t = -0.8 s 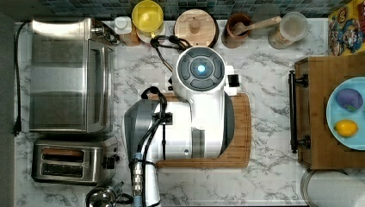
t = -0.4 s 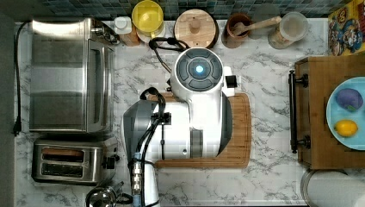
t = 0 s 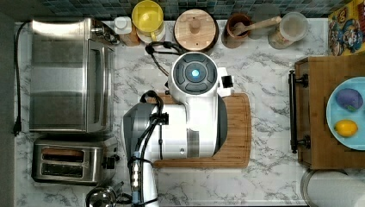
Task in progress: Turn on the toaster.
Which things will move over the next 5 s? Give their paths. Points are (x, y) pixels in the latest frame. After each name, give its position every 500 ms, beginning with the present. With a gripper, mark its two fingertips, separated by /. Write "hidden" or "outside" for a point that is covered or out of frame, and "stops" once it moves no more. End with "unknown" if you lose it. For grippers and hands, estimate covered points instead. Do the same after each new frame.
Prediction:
gripper: (190, 100)/(185, 96) (173, 114)/(168, 112) (147, 134)/(142, 133) (128, 156)/(124, 156) (110, 167)/(105, 167) (110, 164)/(104, 164) (112, 164)/(107, 164) (110, 167)/(105, 167) (114, 166)/(109, 165) (117, 163)/(113, 163) (119, 162)/(114, 161)

